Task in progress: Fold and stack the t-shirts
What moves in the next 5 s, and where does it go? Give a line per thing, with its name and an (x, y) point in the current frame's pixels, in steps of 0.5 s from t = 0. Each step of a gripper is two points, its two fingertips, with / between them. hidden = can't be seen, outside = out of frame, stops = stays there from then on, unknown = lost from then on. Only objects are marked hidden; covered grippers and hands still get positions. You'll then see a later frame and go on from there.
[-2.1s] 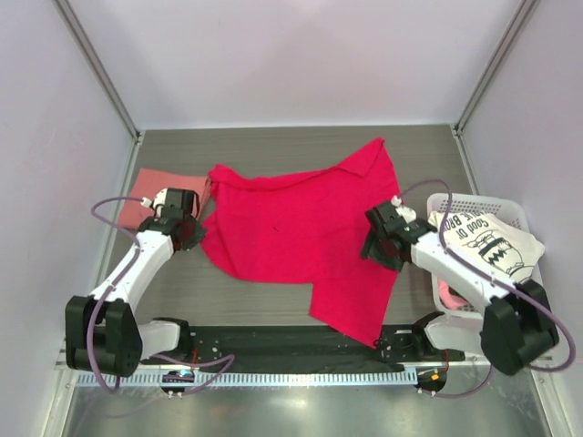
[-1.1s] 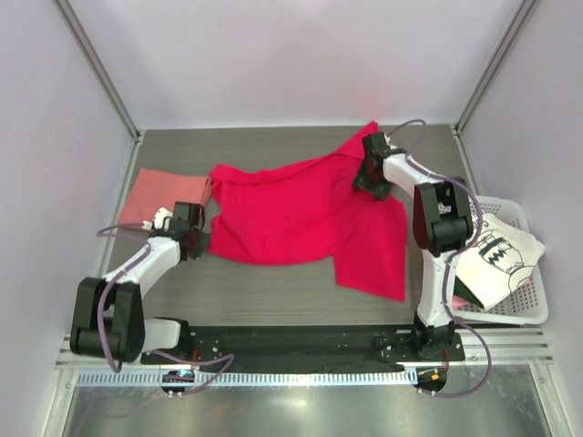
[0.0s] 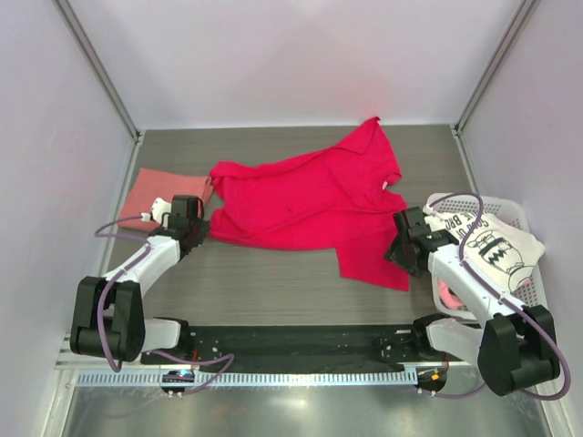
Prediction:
red t-shirt: (323, 205) (323, 205) (323, 205) (322, 205) (317, 205) (309, 210) stops
robot's left gripper: (204, 229)/(204, 229) (203, 228)/(203, 228) (202, 228)/(202, 228) (201, 228)/(201, 228) (179, 232)/(179, 232) (179, 238)/(179, 238) (180, 235)/(181, 235) (182, 235)/(182, 235) (182, 234)/(182, 233) (190, 233)/(190, 233) (182, 252)/(182, 251)
robot's right gripper: (391, 261)/(407, 271) (394, 271)/(408, 281) (390, 280)/(405, 289) (393, 280)/(393, 280) (368, 271)/(381, 276) (360, 286)/(373, 290) (352, 301)/(365, 303) (358, 302)/(372, 305) (359, 301)/(359, 301) (387, 263)/(387, 263) (416, 249)/(416, 249)

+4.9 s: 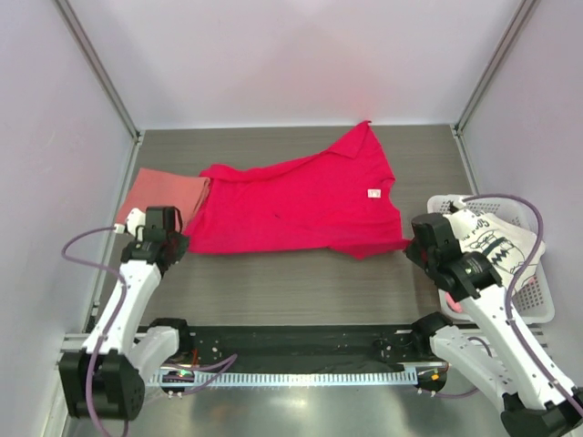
red t-shirt: (307, 204) (304, 215) (306, 209) (308, 202) (309, 199) (309, 198) (309, 198) (309, 198) (318, 201) (323, 202) (324, 203)
robot's left gripper: (183, 246)/(183, 246) (183, 261)/(184, 261) (184, 235)/(184, 235) (190, 226)/(190, 226) (192, 216)/(192, 216) (182, 215)/(196, 195) (187, 249)/(200, 229) (190, 244)/(202, 224) (199, 246)/(209, 229) (212, 249)/(221, 237) (215, 237)/(215, 237)
robot's right gripper: (412, 245)/(412, 245) (410, 249)/(410, 249) (398, 209)/(398, 209) (397, 192)/(397, 192) (391, 175)/(391, 175) (379, 176)/(397, 185) (384, 228)/(395, 238) (384, 229)/(387, 232) (407, 220)/(407, 220) (408, 230)/(408, 230) (410, 230)/(410, 230)

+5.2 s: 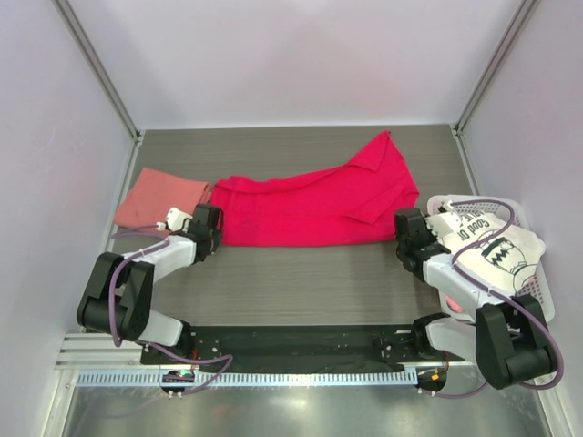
red t-shirt: (324, 203) (322, 218) (319, 233) (316, 247) (314, 248) (314, 248) (314, 248) (314, 248) (314, 246) (311, 215) (307, 224)
robot's left gripper: (214, 238)/(214, 238) (199, 170)/(199, 170) (196, 239)/(196, 239) (189, 272)/(195, 264) (173, 249)/(194, 226) (193, 226)/(214, 211) (202, 219)/(220, 207) (206, 215)/(219, 207) (210, 208)/(211, 208) (205, 193)/(206, 193) (200, 208)/(201, 208)
robot's right gripper: (411, 231)/(411, 231) (422, 144)/(422, 144) (419, 223)/(419, 223) (421, 244)/(429, 255) (408, 216)/(418, 224) (393, 192)/(405, 200) (391, 188)/(402, 195) (393, 182)/(393, 182) (394, 180)/(394, 180) (411, 136)/(411, 136) (426, 162)/(426, 162)

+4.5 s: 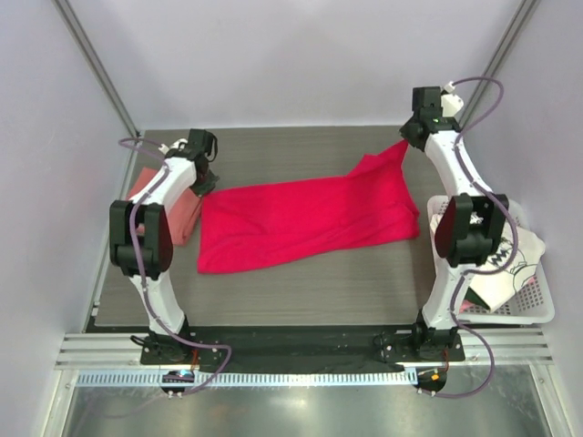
red t-shirt: (311, 215) (307, 224) (305, 227) (307, 217) (307, 208) (307, 210) (307, 210) (306, 210) (304, 208) stops
robot's left gripper: (206, 193)/(207, 193) (201, 207)/(201, 207) (193, 204)/(193, 204) (205, 187)/(205, 187) (199, 177)/(214, 163) (206, 190)/(225, 175) (218, 193)/(237, 183) (211, 192)/(230, 180) (206, 188)/(224, 177) (211, 183)/(211, 183) (209, 183)/(209, 183)
robot's right gripper: (409, 137)/(409, 137) (425, 160)/(425, 160) (440, 167)/(440, 167) (420, 139)/(420, 139) (395, 111)/(411, 125) (394, 185)/(406, 195) (376, 190)/(392, 198) (372, 150)/(390, 160) (374, 155)/(380, 158) (381, 158)/(381, 158) (388, 146)/(388, 146)

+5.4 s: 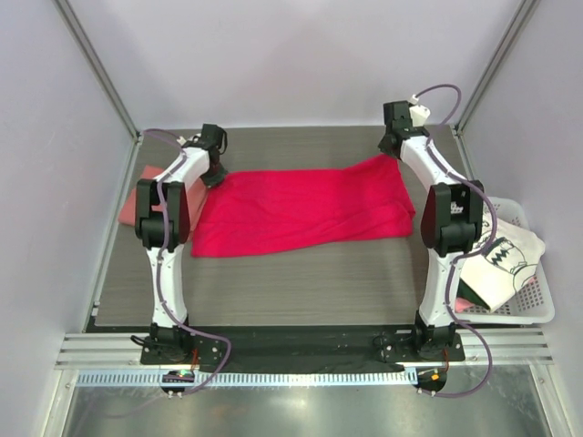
red t-shirt: (306, 206) (307, 206) (305, 206) (306, 206) (306, 206) (305, 207) (310, 208) (312, 213) (317, 213) (318, 216) (320, 211)
folded salmon t-shirt: (167, 200) (166, 200) (158, 203) stops
robot's left gripper: (217, 186)/(217, 186) (215, 186)/(218, 185) (200, 193)/(213, 183) (211, 181)/(227, 171) (220, 174)/(221, 174) (218, 184)/(218, 184) (208, 179)/(208, 179) (203, 182)/(203, 182) (199, 185)/(200, 185) (195, 176)/(195, 176) (204, 169)/(204, 169)
robot's right gripper: (391, 151)/(391, 151) (398, 144)/(398, 144) (399, 145)/(399, 145) (400, 146)/(400, 146) (399, 146)/(399, 146) (403, 157)/(403, 157) (419, 155)/(419, 155) (427, 170)/(427, 170) (433, 163)/(433, 163) (426, 153)/(426, 153) (408, 140)/(408, 140)

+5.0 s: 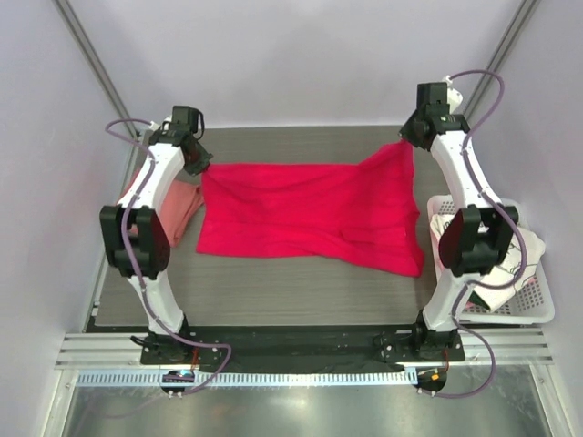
robot's left gripper: (204, 169)/(204, 169) (204, 179)/(217, 168) (196, 219)/(213, 202) (199, 271)/(210, 255) (207, 251)/(207, 251) (201, 254)/(201, 253) (200, 254)/(200, 254) stops
robot's right gripper: (407, 138)/(407, 138) (381, 130)/(398, 143) (390, 189)/(406, 201) (397, 244)/(410, 257) (396, 251)/(408, 264) (388, 233)/(399, 243) (385, 239)/(393, 246) (390, 235)/(391, 237) (390, 227)/(395, 231) (389, 230)/(393, 234) (392, 221)/(392, 221)

